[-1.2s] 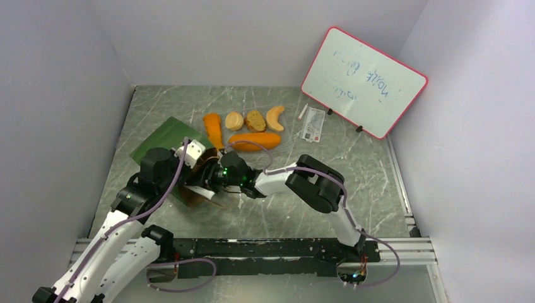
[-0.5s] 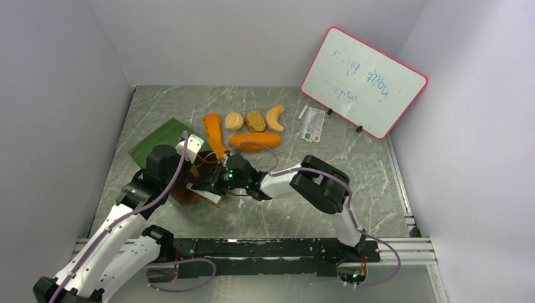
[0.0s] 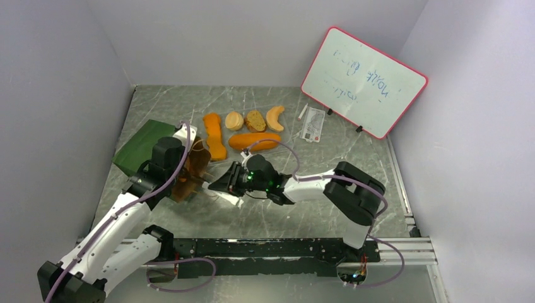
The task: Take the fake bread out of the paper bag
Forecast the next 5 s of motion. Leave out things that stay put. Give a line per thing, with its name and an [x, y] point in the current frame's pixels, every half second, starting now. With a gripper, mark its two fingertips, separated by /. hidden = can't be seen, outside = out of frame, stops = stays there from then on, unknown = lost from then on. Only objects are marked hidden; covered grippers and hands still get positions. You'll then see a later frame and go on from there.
green paper bag: [162, 158] [159, 150] [161, 136] [169, 121] [169, 118] [168, 123] [168, 128] [169, 127] [173, 121] [176, 123] [179, 128]
orange fake bread wedge: [187, 167] [202, 151] [215, 137] [216, 122] [221, 116] stops
metal tongs: [211, 187] [231, 183] [242, 172] [233, 153] [233, 144] [234, 145] [234, 146] [237, 145] [248, 143] [274, 156] [304, 173]
robot's left gripper: [174, 152]/[175, 152] [167, 139]/[167, 139] [156, 125]/[157, 125] [152, 102]/[153, 103] [146, 104]/[146, 104] [146, 110]/[147, 110] [147, 119]/[148, 119] [147, 117]/[147, 117] [150, 111]/[150, 111] [154, 113]/[154, 113] [158, 118]/[158, 118]
robot's right gripper: [211, 188]/[214, 190] [232, 188]/[236, 189] [248, 178]/[253, 178] [231, 148]/[237, 149] [233, 146]/[239, 146] [230, 150]/[236, 149] [230, 151]/[240, 151] [232, 147]/[242, 147] [244, 147]/[252, 147] [279, 145]/[286, 146] [305, 166]/[311, 167]

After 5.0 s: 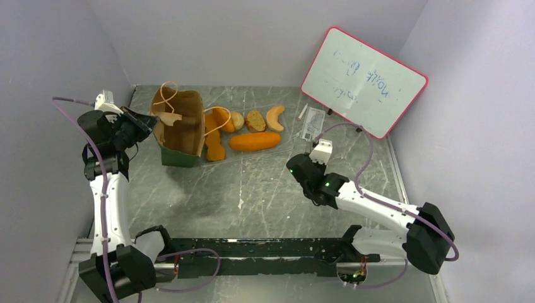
green paper bag: [179, 128] [177, 131] [174, 133] [174, 135] stops
robot's left gripper: [158, 118]/[158, 118] [157, 123]/[157, 123] [153, 126]/[155, 124] [153, 126]/[155, 124] [150, 128]/[155, 122] [140, 132]/[148, 124] [114, 120]/[126, 110] [135, 95]/[142, 93] [231, 78]/[240, 83] [255, 141]/[264, 147] [241, 135]/[254, 140]
robot's right gripper: [305, 168]/[311, 169] [307, 179]/[312, 181] [302, 186]/[314, 189] [285, 170]/[300, 173] [243, 150]/[259, 150] [228, 144]/[244, 143] [225, 147]/[242, 145] [247, 136]/[264, 137] [281, 132]/[298, 136] [308, 139]/[325, 144] [309, 139]/[332, 143]

